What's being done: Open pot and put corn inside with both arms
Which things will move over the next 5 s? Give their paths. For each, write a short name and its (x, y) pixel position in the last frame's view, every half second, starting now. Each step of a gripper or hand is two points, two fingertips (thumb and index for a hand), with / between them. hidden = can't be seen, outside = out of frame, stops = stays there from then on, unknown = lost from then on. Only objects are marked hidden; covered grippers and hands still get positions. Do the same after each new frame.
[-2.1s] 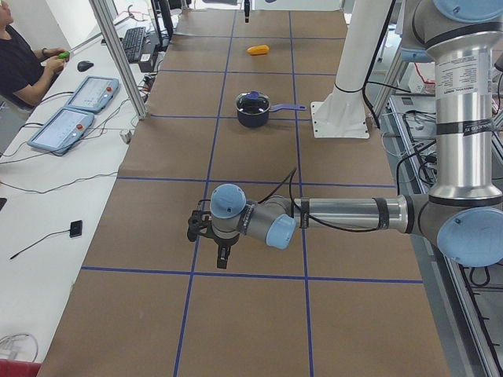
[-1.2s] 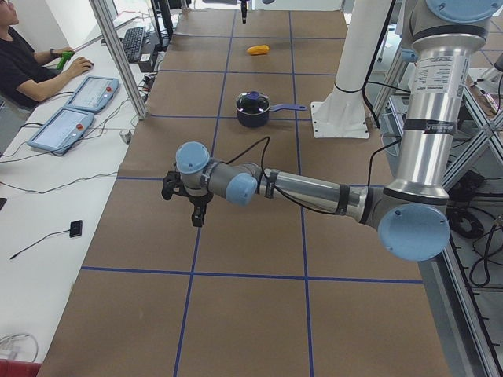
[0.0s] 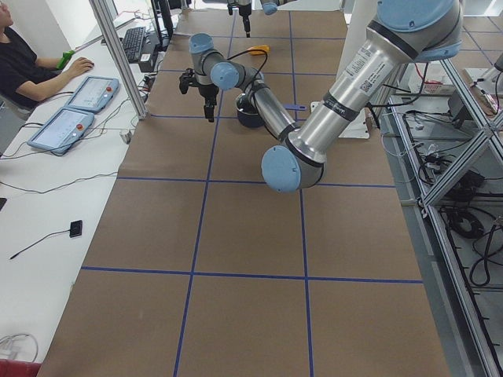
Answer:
yellow corn cob: (258, 50) (258, 50) (258, 50) (258, 50) (258, 50) hidden hidden (238, 50) stops
human hand on the left: (68, 58)/(74, 55) (68, 58)/(74, 55) (68, 58)/(74, 55) (68, 58)/(74, 55) (68, 58)/(74, 55) (71, 54)/(76, 51) (76, 48)/(81, 43) (107, 48)/(115, 45) (124, 48)/(132, 47) stops
robot's left gripper: (212, 122)/(214, 107) (225, 106)/(226, 91) (228, 103)/(229, 89) (228, 103)/(230, 89) (228, 103)/(230, 89) (230, 103)/(231, 89) (243, 100)/(245, 88) (251, 99)/(254, 87) (251, 102)/(254, 90) stops
robot's right gripper: (248, 37)/(246, 31) (255, 45)/(252, 38) (260, 50)/(256, 44) (262, 51)/(259, 47) (262, 51)/(260, 48) (259, 51)/(257, 48) (250, 52)/(248, 49) (245, 53)/(243, 50) (244, 54)/(242, 52) stops

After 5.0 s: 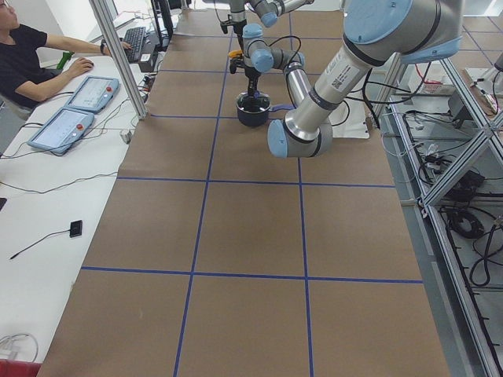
glass lid with blue knob: (253, 101) (249, 100) (243, 105) (233, 122) (223, 139) (217, 161) (223, 182) (230, 200) (232, 208) (233, 212) (233, 212)
yellow corn cob: (239, 53) (239, 62) (240, 68) hidden hidden (255, 108) stops
robot's left gripper: (252, 101)/(254, 92) (251, 98)/(253, 90) (242, 104)/(245, 95) (228, 113)/(232, 104) (219, 128)/(225, 118) (212, 158)/(220, 148) (217, 185)/(226, 174) (226, 202)/(234, 191) (226, 209)/(234, 197) (224, 210)/(236, 193) (212, 214)/(224, 196)
robot's right gripper: (245, 57)/(243, 54) (245, 61)/(243, 59) (250, 74)/(249, 71) (260, 86)/(258, 84) (265, 90)/(262, 88) (264, 87)/(259, 83) (255, 81)/(251, 77) (244, 76)/(241, 71) (239, 73)/(237, 67) (237, 70)/(235, 64) (232, 58)/(232, 51)

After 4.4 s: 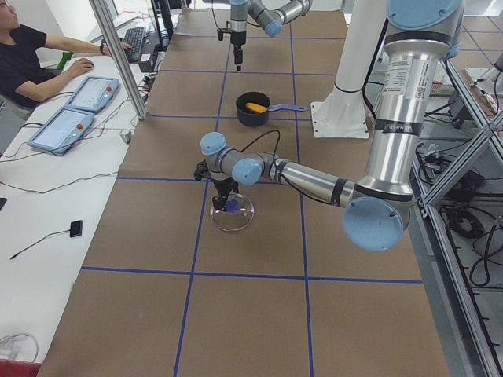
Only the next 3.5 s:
robot's left gripper: (224, 210)/(236, 194) (215, 212)/(226, 195) (199, 240)/(212, 219) (198, 269)/(210, 244) (199, 275)/(211, 250) stops
robot's right gripper: (238, 71)/(236, 65) (232, 60)/(232, 53) (229, 43)/(229, 36) (233, 30)/(232, 22) (245, 24)/(245, 17) (249, 20)/(249, 14) stops

